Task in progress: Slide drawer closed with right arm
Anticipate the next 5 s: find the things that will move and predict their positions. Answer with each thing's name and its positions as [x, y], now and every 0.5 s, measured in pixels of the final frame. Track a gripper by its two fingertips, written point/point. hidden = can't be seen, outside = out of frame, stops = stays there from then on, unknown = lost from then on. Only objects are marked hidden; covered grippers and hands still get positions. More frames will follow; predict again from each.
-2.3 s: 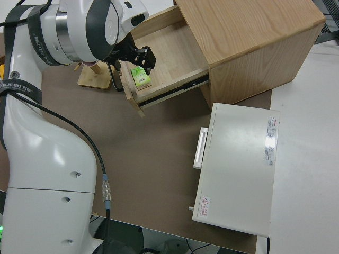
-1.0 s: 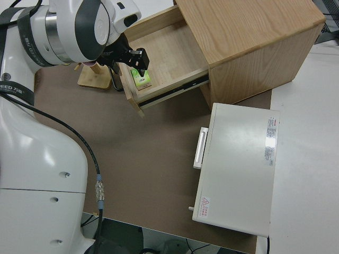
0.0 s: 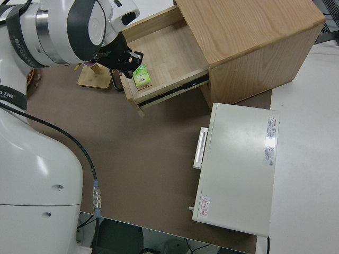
wooden drawer with black handle: [159, 59] [159, 59] [159, 59] [159, 59] [159, 59] [159, 59] [159, 59] [160, 59] [175, 53] [190, 47] [204, 41]
small green box: [141, 77] [141, 77] [141, 77] [141, 77] [141, 77] [141, 77] [141, 77] [142, 76] [157, 70] [173, 63] [187, 57]
black robot gripper: [130, 78]/[127, 77] [110, 81]/[107, 81] [90, 83]/[88, 84] [72, 86]/[70, 88] [79, 91]/[77, 93] [87, 96]/[84, 98] [102, 92]/[99, 94] [118, 88]/[115, 90] [133, 82]/[130, 84] [148, 76]/[145, 78] [163, 71]/[160, 73]

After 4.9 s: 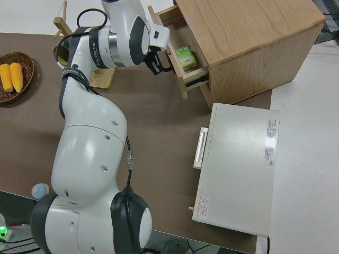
wooden drawer with black handle: [202, 41] [214, 37] [221, 33] [227, 31] [229, 30] stops
small green box: [186, 58] [197, 53] hidden hidden hidden hidden hidden hidden hidden hidden hidden
black robot gripper: [162, 71]/[158, 74] [175, 70]/[172, 72] [184, 68]/[181, 71] [189, 67]/[186, 70] [191, 67]/[188, 69] [178, 68]/[175, 70] [156, 70]/[153, 71] [137, 72]/[134, 73] [129, 75]/[126, 76] [129, 78]/[121, 78] [135, 80]/[118, 80]

